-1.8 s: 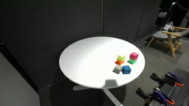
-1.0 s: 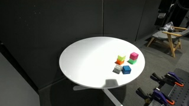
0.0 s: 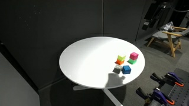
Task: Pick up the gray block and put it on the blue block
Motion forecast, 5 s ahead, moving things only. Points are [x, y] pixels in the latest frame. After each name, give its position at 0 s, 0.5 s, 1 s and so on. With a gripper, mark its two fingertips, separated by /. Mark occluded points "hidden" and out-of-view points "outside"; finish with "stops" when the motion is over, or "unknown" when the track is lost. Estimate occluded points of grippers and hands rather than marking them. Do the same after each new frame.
gripper: [151, 28]/[145, 30] [145, 35]/[139, 39] [142, 40]/[137, 44] [139, 43]/[135, 48] [138, 43]/[135, 48] [138, 45]/[135, 50] [135, 48]/[132, 53] [134, 53]/[130, 58] [132, 56]/[128, 61] [129, 57]/[125, 62] [126, 58]/[123, 64]

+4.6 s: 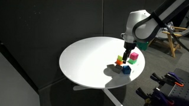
gray block: [118, 69] [118, 69] [118, 69] [118, 69] [118, 69] [118, 69] [118, 69] [118, 69] [118, 69] [118, 67] [118, 64]
gripper: [128, 57]/[125, 63] [125, 58]/[122, 64] [123, 61]/[120, 67] [122, 61]/[119, 67] [122, 62]/[119, 68] [122, 63]/[118, 69] [120, 63]/[117, 69] [120, 63]/[116, 69] [119, 66]/[117, 69] [119, 64]/[117, 68] [120, 61]/[117, 64]

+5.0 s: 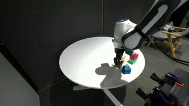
gray block: [118, 64] [122, 61] [127, 61] [130, 62] [132, 62] [131, 63] [130, 64] [129, 64] [128, 65] stops
gripper: [120, 61]/[117, 64] [123, 59]/[120, 62] [128, 58]/[125, 60] [133, 59]/[129, 61] [134, 60]/[129, 62] [133, 61]/[128, 63] [132, 61]/[127, 63] [131, 62]/[126, 63] [130, 63]/[125, 64] [132, 62]/[123, 65] [132, 61]/[122, 64]

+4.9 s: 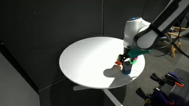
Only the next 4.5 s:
gripper: [132, 61]/[123, 64] [131, 59]/[122, 62] [135, 59]/[126, 62] [140, 56]/[131, 60] [144, 53]/[136, 58] [148, 50]/[140, 55] [151, 47]/[143, 52] [155, 45]/[146, 49] [157, 44]/[147, 47] [158, 44]/[149, 48]

